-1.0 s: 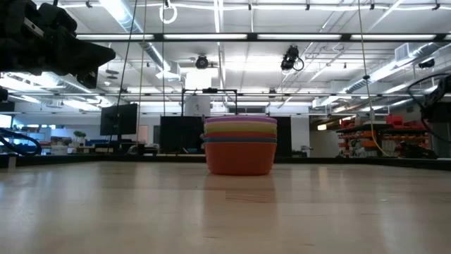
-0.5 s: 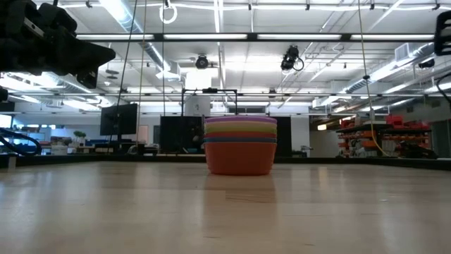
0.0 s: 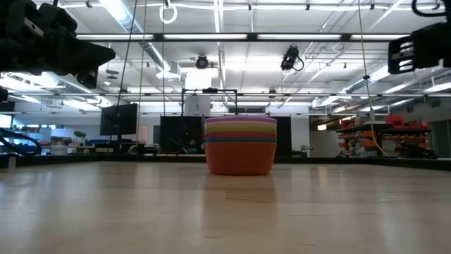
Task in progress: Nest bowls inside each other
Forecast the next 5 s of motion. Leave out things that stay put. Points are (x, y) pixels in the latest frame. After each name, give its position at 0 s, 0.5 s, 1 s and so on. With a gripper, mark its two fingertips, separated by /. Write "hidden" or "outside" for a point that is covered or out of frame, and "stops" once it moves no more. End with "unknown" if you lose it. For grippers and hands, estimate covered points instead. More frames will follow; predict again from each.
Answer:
robot's right gripper: (439, 30)/(419, 36) (360, 67)/(353, 70) (346, 77)/(343, 79) stops

